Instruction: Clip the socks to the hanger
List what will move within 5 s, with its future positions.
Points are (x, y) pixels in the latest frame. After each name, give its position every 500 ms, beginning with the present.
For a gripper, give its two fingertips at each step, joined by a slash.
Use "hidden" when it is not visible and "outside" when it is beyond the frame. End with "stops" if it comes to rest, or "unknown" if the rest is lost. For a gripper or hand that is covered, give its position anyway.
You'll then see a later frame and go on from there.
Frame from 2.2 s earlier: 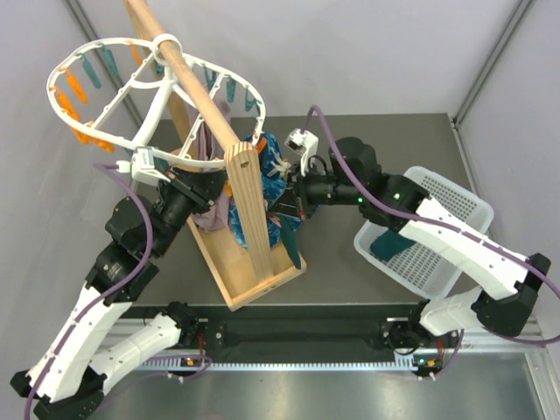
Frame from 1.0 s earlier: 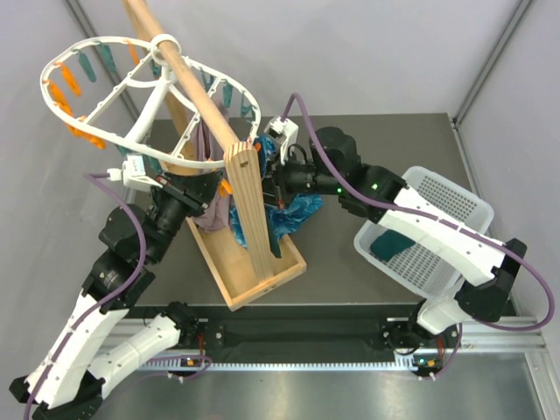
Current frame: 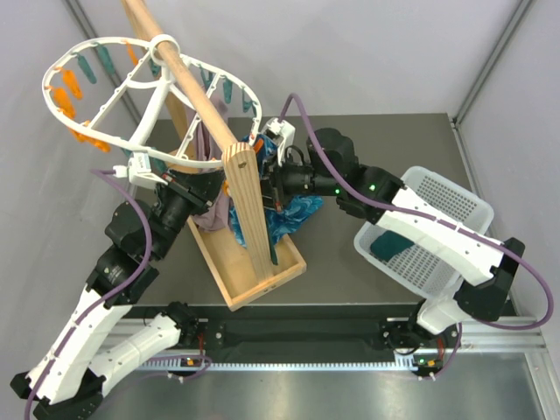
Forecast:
white round clip hanger: (153, 102) (153, 102) (153, 103) (153, 105) (152, 105) (154, 105) (160, 108) (171, 111) (160, 108) (152, 104) (152, 105)
dark green sock with decorated cuff: (263, 225) (262, 222) (256, 218) (254, 215) hidden hidden (262, 172) (271, 158) (264, 187) (245, 203) hidden
robot's left gripper: (222, 171)/(223, 171) (222, 171)/(223, 171) (221, 172)/(223, 171) (210, 178)/(222, 170) (198, 193)/(206, 190) (157, 212)/(160, 212) (127, 220)/(129, 219) (178, 204)/(182, 202) (177, 201)/(180, 199) (161, 205)/(164, 203) (158, 208)/(164, 203)
robot's right gripper: (244, 199)/(244, 199) (239, 200)/(239, 200) (232, 200)/(232, 200) (228, 196)/(230, 195) (233, 196)/(240, 191) (247, 201)/(255, 198) (255, 167)/(263, 167) (278, 130)/(286, 131) (294, 155)/(313, 154) (262, 191)/(267, 188) (235, 191)/(236, 190)

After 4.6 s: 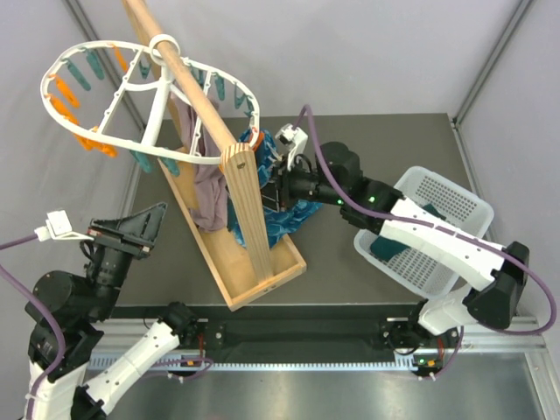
white round clip hanger: (150, 103) (153, 105) (155, 106) (154, 105) (155, 103) (156, 102) (156, 103) (158, 103) (158, 103) (160, 102) (171, 102)
dark green sock with decorated cuff: (239, 207) hidden hidden hidden hidden (259, 176) (261, 175) (262, 176) (262, 176) (264, 176) (268, 175)
robot's left gripper: (161, 206)/(163, 203) (158, 196)/(167, 192) (175, 181)/(184, 179) (140, 183)/(146, 179) (164, 184)/(169, 181) (163, 184)/(169, 180) (164, 184)/(170, 180) (168, 185)/(173, 181) (175, 186)/(180, 182) (193, 175)/(199, 171) (215, 158)/(224, 153)
robot's right gripper: (250, 197)/(253, 194) (233, 191)/(235, 190) (242, 188)/(247, 184) (221, 178)/(224, 174) (210, 174)/(215, 169) (208, 163)/(215, 154) (204, 156)/(211, 148) (212, 153)/(219, 146) (210, 151)/(215, 146) (213, 153)/(214, 151) (221, 155)/(223, 153)

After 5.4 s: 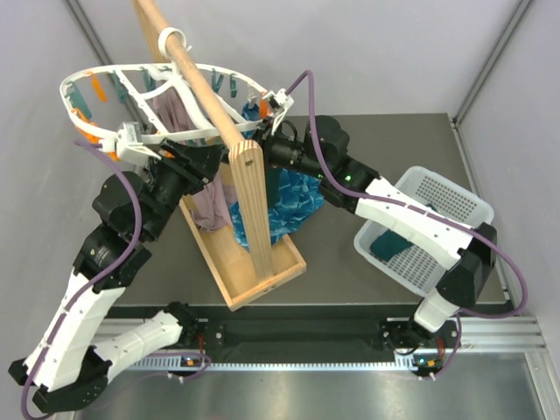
white round clip hanger: (170, 102) (173, 100) (177, 99) (179, 99) (176, 100) (184, 98) (184, 100) (183, 102) (181, 103) (182, 101) (185, 101)
robot's left gripper: (210, 152)/(221, 146) (212, 148)/(225, 139) (221, 147)/(226, 145) (221, 149)/(224, 147) (221, 154)/(234, 148) (226, 148)/(237, 143) (225, 145)/(232, 142) (223, 146)/(230, 143) (221, 147)/(228, 143) (225, 151)/(236, 144) (226, 147)/(232, 144)
robot's right gripper: (222, 155)/(223, 154) (222, 156)/(224, 154) (223, 157)/(224, 155) (225, 156)/(227, 155) (227, 162)/(229, 160) (228, 162)/(229, 160) (228, 176)/(237, 164) (232, 175)/(242, 162) (228, 163)/(228, 163) (232, 163)/(233, 163) (230, 160)/(232, 158)

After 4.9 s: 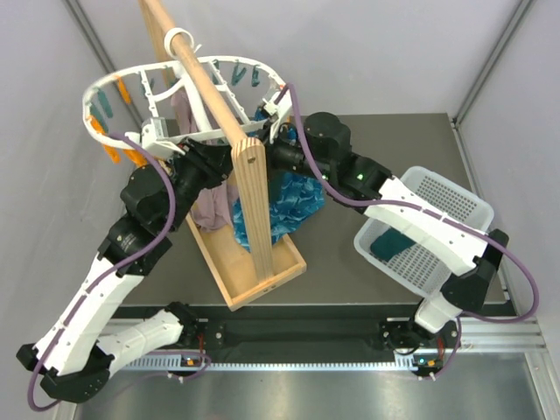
white round clip hanger: (186, 101) (183, 103) (182, 104) (178, 105) (167, 104) (176, 101) stops
robot's left gripper: (228, 148)/(232, 146) (224, 147)/(230, 144) (223, 148)/(228, 145) (221, 151)/(226, 148) (210, 157)/(221, 149) (215, 152)/(227, 144) (218, 145)/(218, 145) (218, 146)/(218, 146) (215, 148)/(216, 147) stops
robot's right gripper: (232, 160)/(233, 159) (234, 170)/(247, 156) (224, 163)/(235, 149) (223, 161)/(224, 160) (222, 161)/(223, 160) (222, 162)/(223, 161) (223, 162)/(224, 161) (248, 168)/(264, 156) (400, 165)/(424, 170) (418, 201)/(435, 210) (413, 206)/(425, 214)

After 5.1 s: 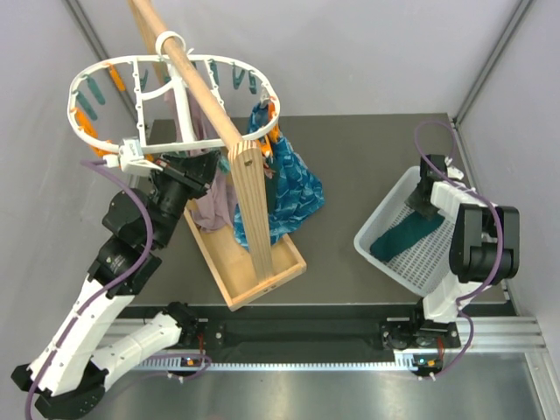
dark green sock: (407, 233) (407, 229) (411, 219) (403, 228) (399, 234) (400, 234) (400, 235) (403, 232) (399, 203) (325, 219) (286, 222)
robot's right gripper: (414, 209)/(423, 216) (421, 213)/(421, 213) (433, 191)/(433, 191) (422, 204)/(422, 205) (420, 215)/(428, 219) (416, 210)/(425, 213) (416, 214)/(423, 217) (425, 218)/(425, 218) (407, 181)/(407, 181) (322, 203)/(322, 203) (280, 205)/(280, 205)

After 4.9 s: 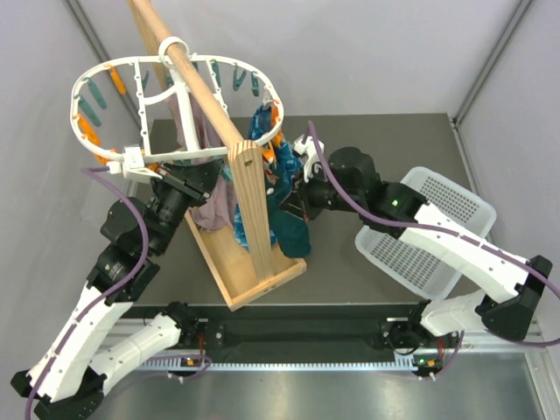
dark green sock with decorated cuff: (270, 189) (270, 189) (270, 189) (270, 189) (270, 189) (270, 189) (270, 188) (269, 184) (273, 175) (277, 152) (275, 158)
dark green sock: (288, 223) (269, 217) (255, 207) (251, 203) (250, 202) (250, 200) (249, 198) (252, 192) (266, 177) (271, 155) (270, 161)
robot's left gripper: (220, 161)/(221, 160) (221, 161)/(222, 160) (222, 160)/(223, 160) (223, 160)/(224, 160) (223, 160)/(224, 160) (223, 160)/(224, 160) (220, 167)/(228, 161) (212, 184)/(224, 178) (193, 227)/(201, 224) (195, 248)/(204, 241) (185, 264)/(192, 256)
robot's right gripper: (280, 205)/(280, 205) (260, 197)/(260, 197) (247, 192)/(247, 192) (243, 191)/(243, 191) (242, 190)/(242, 190) (241, 184)/(241, 184) (239, 181)/(239, 181) (241, 171)/(241, 171) (258, 151)/(258, 151) (270, 132)/(273, 131) (265, 148)/(277, 146)

